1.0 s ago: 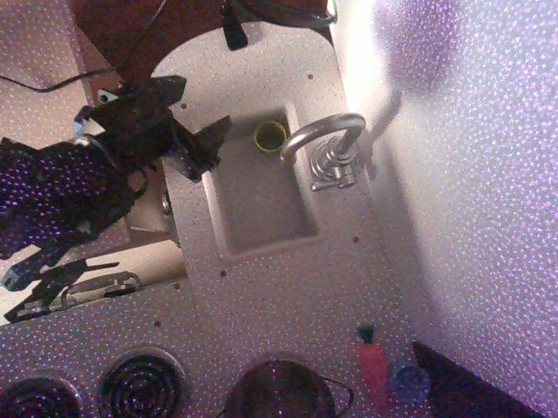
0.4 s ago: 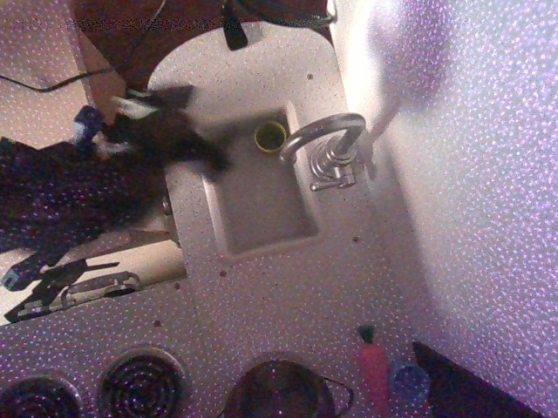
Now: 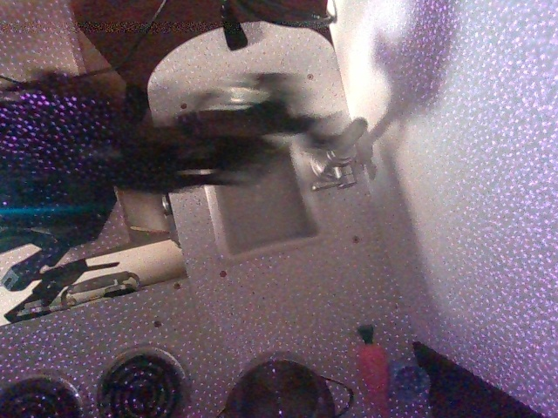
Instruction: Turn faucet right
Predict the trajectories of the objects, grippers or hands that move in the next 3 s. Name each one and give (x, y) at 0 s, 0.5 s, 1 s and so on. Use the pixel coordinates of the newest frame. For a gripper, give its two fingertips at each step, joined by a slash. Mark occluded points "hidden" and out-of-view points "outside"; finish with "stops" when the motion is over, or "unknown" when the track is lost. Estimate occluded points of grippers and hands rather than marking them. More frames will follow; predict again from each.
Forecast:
silver curved faucet spout: (330, 140) (340, 152) (350, 163) (354, 162) (364, 158) (375, 154) (378, 153)
black robot gripper: (336, 133)/(331, 144) (349, 135)/(344, 145) (362, 138)/(357, 147) (368, 152)/(362, 161) (371, 225)/(364, 233) (373, 297)/(366, 304) (374, 312)/(366, 319)

